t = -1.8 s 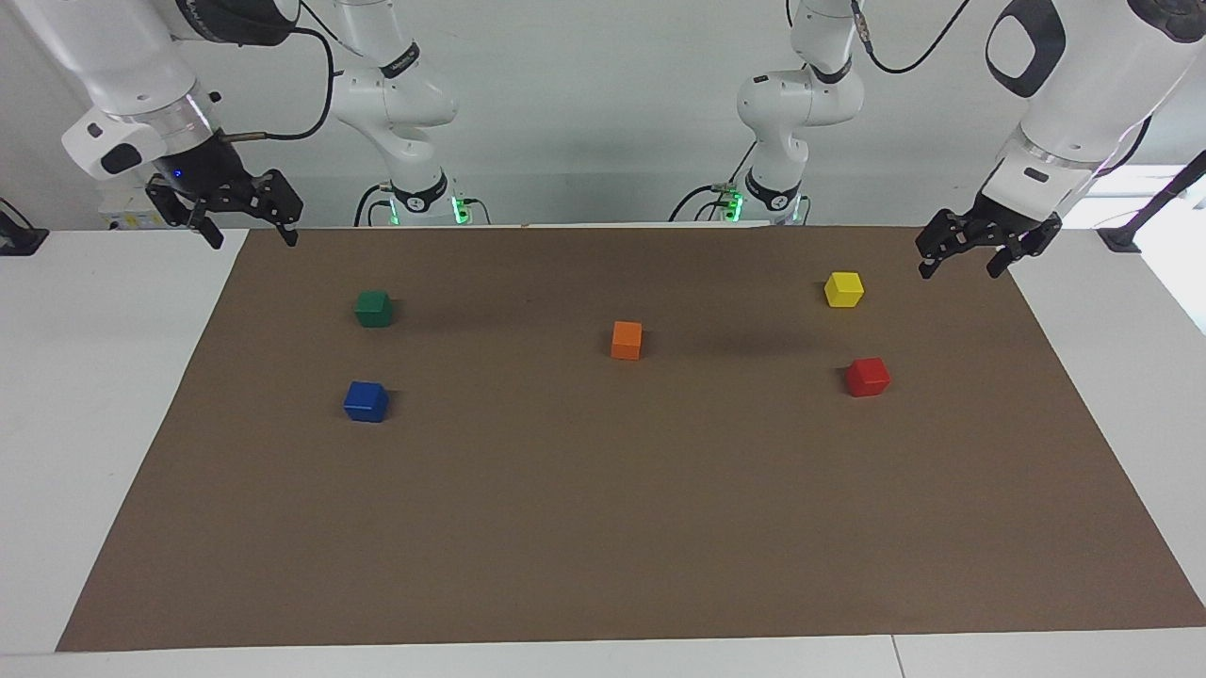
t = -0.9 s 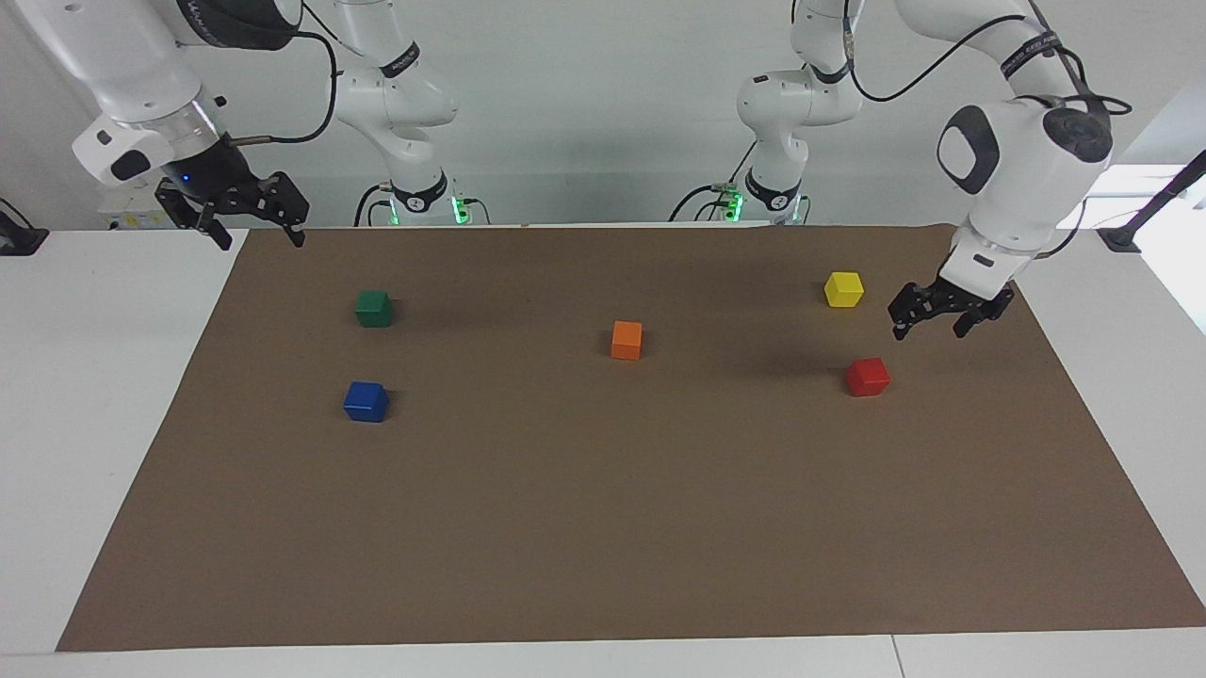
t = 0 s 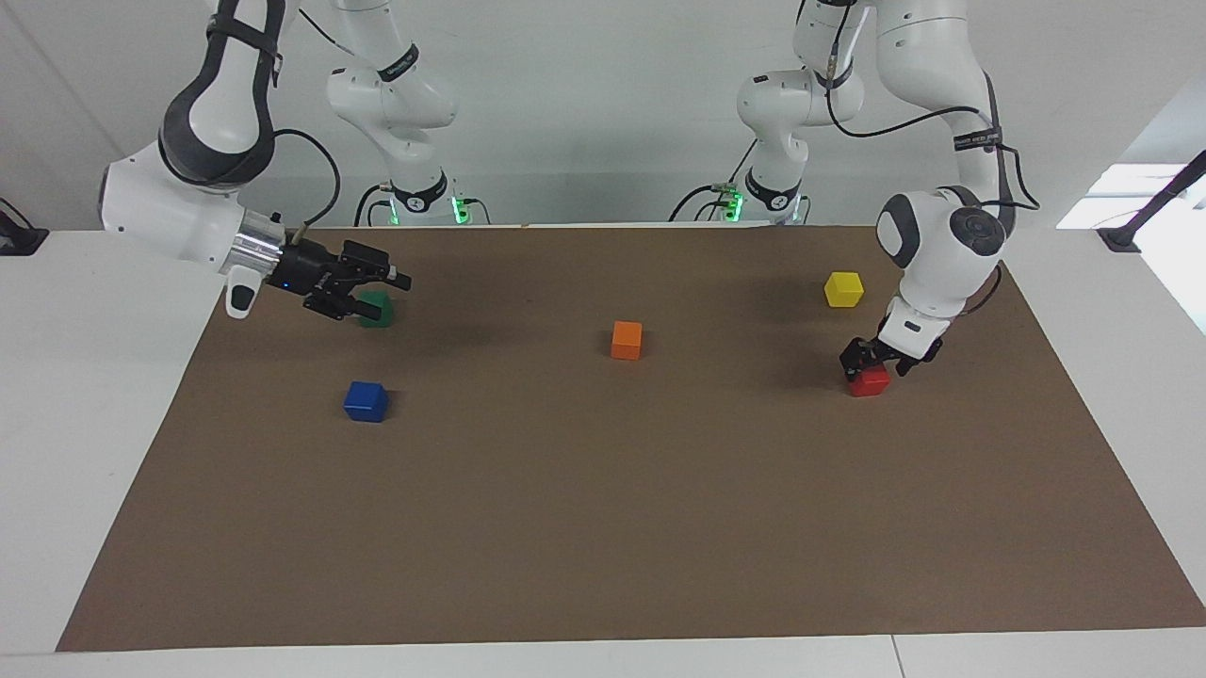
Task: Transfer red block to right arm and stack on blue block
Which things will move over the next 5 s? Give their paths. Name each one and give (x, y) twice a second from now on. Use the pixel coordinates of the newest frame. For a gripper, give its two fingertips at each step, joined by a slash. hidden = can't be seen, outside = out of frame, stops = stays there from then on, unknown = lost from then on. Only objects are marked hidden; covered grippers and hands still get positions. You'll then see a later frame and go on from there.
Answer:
red block: (867, 377) (867, 377) (871, 367) (834, 291) (701, 224) (651, 235) (619, 233) (613, 240) (606, 246) (596, 252) (568, 256)
robot's left gripper: (852, 378)/(899, 372) (848, 382)/(891, 376) (854, 373)/(879, 366) (819, 296)/(839, 284) (695, 240)/(705, 220) (649, 259)/(643, 234) (619, 259)/(609, 233) (613, 267)/(600, 242) (614, 269)/(601, 243) (695, 288)/(669, 243) (835, 305)/(821, 267)
robot's right gripper: (382, 314)/(409, 286) (426, 319)/(437, 282) (490, 326)/(482, 289) (547, 294)/(519, 259) (586, 271)/(543, 244) (614, 270)/(568, 249) (629, 266)/(585, 244) (639, 260)/(605, 242) (635, 258)/(609, 244) (637, 262)/(613, 247) (586, 276)/(576, 255)

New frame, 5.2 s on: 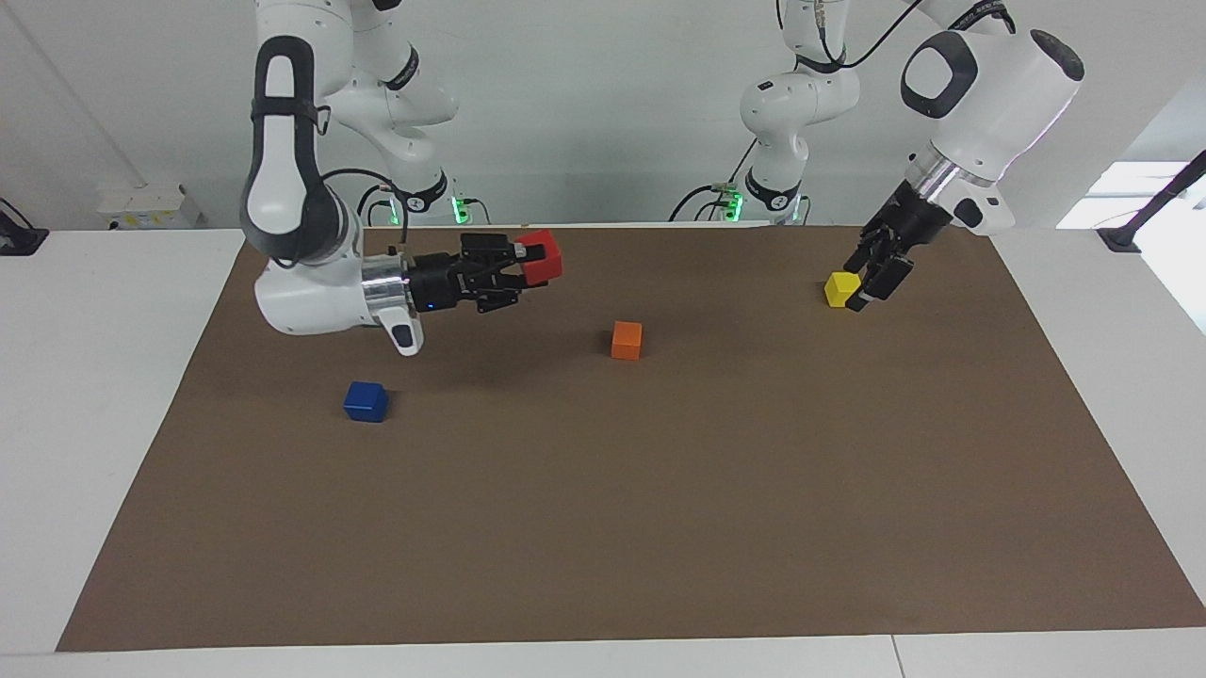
red block: (539, 256) (448, 263) (356, 307) (353, 346) (349, 376) (356, 387) stops
robot's left gripper: (855, 307)/(853, 272) (897, 298)/(930, 272) (923, 293)/(977, 277) (919, 289)/(977, 278) (904, 289)/(962, 279) (896, 288)/(954, 280) stops
robot's right gripper: (547, 276)/(545, 253) (445, 285)/(461, 263) (345, 323)/(376, 311) (337, 362)/(373, 358) (332, 390)/(366, 389) (342, 397)/(373, 397) (342, 402)/(374, 402) (330, 395)/(378, 396) (307, 372)/(366, 374) (298, 322)/(364, 318) (241, 271)/(311, 267)

